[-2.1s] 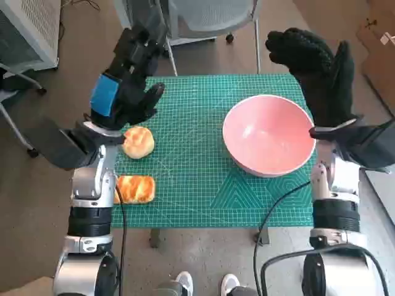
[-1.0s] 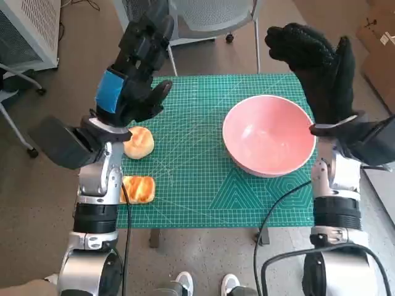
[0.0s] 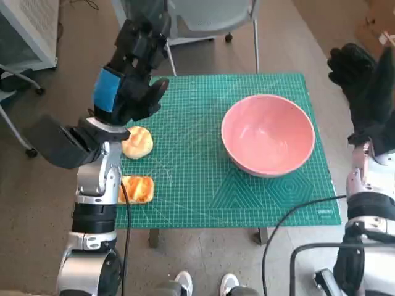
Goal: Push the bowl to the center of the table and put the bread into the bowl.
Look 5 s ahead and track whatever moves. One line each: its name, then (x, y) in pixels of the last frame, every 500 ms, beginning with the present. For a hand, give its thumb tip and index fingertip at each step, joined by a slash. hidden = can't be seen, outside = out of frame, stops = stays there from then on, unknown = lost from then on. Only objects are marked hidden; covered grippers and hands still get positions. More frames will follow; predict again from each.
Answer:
pink bowl: (269, 136) (269, 136) (259, 137) (248, 139) (237, 140) (229, 142) (225, 144) stops
left robot hand: (166, 80)/(163, 2) (165, 80)/(162, 2) (163, 81)/(158, 2) (161, 84)/(153, 3) (158, 86)/(149, 3) (150, 88)/(138, 8) (147, 90)/(132, 10) (142, 95)/(127, 16) (140, 114)/(126, 33) (137, 133)/(126, 49) (134, 155)/(132, 84)
right robot hand: (388, 48)/(346, 46) (373, 85)/(341, 86) (354, 86)/(323, 88) (335, 85)/(304, 87) (316, 84)/(286, 86) (301, 76)/(270, 79) (294, 71)/(263, 74) (321, 60)/(284, 60) (356, 55)/(295, 41) (391, 50)/(307, 22) (389, 49)/(302, 22)

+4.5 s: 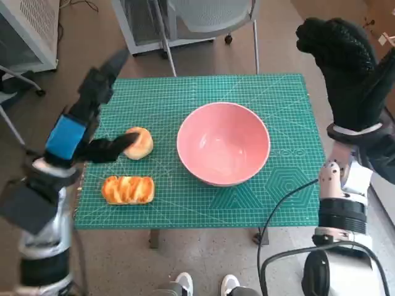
long ridged bread loaf: (129, 189) (129, 189) (129, 189) (129, 189) (129, 189) (129, 187) (130, 187) (144, 182) (178, 157) (212, 133) (237, 124)
left robot hand: (137, 134)/(126, 51) (134, 156)/(132, 87) (130, 178)/(138, 123) (127, 200)/(144, 159) (127, 204)/(141, 161) (127, 203)/(137, 163) (127, 203)/(137, 168) (138, 199)/(153, 163) (166, 174)/(187, 137) (195, 150)/(221, 111) (220, 140)/(249, 104)
right robot hand: (394, 49)/(308, 20) (388, 49)/(302, 22) (383, 49)/(296, 23) (377, 49)/(290, 25) (378, 50)/(290, 25) (378, 54)/(291, 28) (379, 55)/(291, 30) (382, 56)/(292, 30) (382, 58)/(293, 32) (382, 59)/(293, 34) (387, 63)/(299, 35)

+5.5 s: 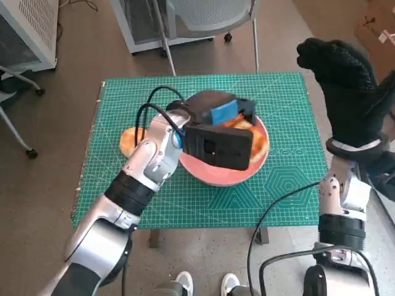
long ridged bread loaf: (241, 137) (226, 157) (226, 154) (227, 149) (228, 147) stops
round bread bun: (138, 142) (138, 142) hidden hidden hidden hidden (138, 142) hidden hidden (139, 141) (141, 122)
left robot hand: (228, 148)/(254, 118) (226, 145)/(251, 105) (203, 134)/(225, 82) (178, 124)/(198, 58) (160, 127)/(178, 60) (146, 142)/(164, 85) (136, 156)/(152, 107) (140, 158)/(153, 114) (142, 161)/(150, 121) (139, 156)/(150, 126) (138, 137)/(153, 109)

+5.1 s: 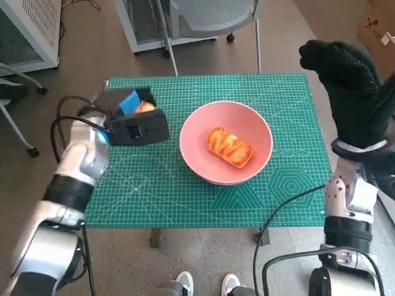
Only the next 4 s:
round bread bun: (141, 116) (185, 113) (229, 109) (233, 130) (226, 133) (223, 135) (215, 145) (209, 153) (210, 152)
left robot hand: (138, 131)/(154, 104) (175, 128)/(201, 97) (212, 126)/(248, 90) (217, 143)/(252, 116) (212, 146)/(244, 117) (214, 146)/(249, 103) (223, 140)/(251, 77) (214, 110)/(220, 34) (186, 81)/(182, 1)
right robot hand: (394, 75)/(310, 43) (393, 75)/(308, 44) (392, 74)/(306, 46) (394, 79)/(312, 44) (394, 83)/(315, 44) (394, 83)/(315, 42) (394, 76)/(319, 35) (394, 56)/(325, 17) (394, 40)/(325, 2)

